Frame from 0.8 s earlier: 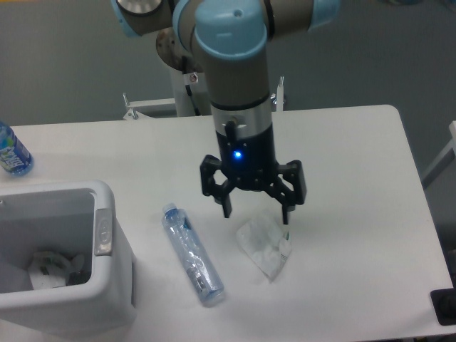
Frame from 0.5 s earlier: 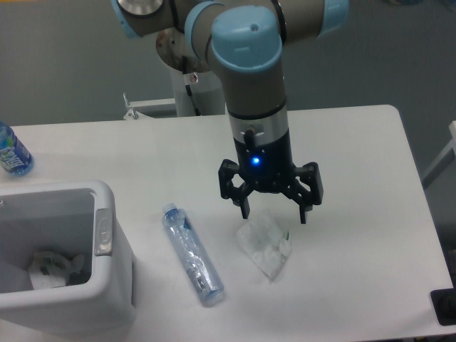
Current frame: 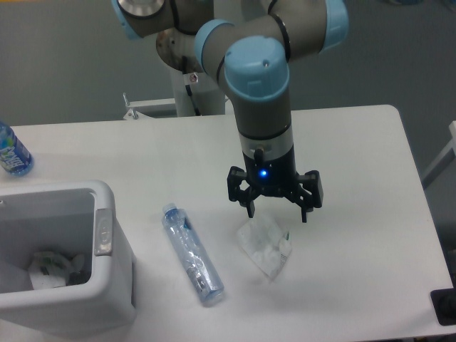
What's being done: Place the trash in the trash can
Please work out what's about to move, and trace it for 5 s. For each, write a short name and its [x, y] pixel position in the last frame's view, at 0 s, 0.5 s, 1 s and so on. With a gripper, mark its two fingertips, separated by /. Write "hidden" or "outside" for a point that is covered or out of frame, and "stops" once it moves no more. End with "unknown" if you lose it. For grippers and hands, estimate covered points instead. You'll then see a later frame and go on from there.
crumpled white plastic wrapper: [264, 246] [264, 246] [264, 246] [264, 247] [266, 250] [256, 264] [168, 266] [42, 239] [53, 255] [64, 261] [64, 261]
black two-finger gripper: [251, 217]/[304, 222] [237, 220]/[284, 223] [240, 226]/[283, 229] [252, 226]/[278, 228] [269, 230]/[280, 231] [273, 241]/[278, 241] [199, 238]/[204, 238] [66, 215]/[74, 218] [44, 204]/[98, 216] [151, 250]/[207, 252] [191, 281]/[239, 275]

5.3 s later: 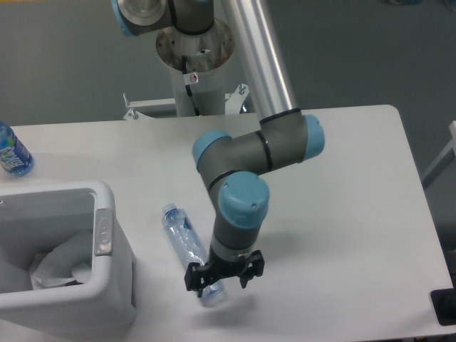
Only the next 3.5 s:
clear empty plastic bottle: [193, 255] [193, 255] [195, 254] [201, 253] [229, 257] [218, 254] [115, 245] [37, 241]
black two-finger gripper: [199, 296]/[244, 287] [191, 294]/[234, 286] [193, 293]/[227, 286] [200, 293]/[227, 288] [229, 296]/[261, 291] [209, 286]/[252, 286] [85, 268]/[133, 274] [0, 262]/[45, 271]

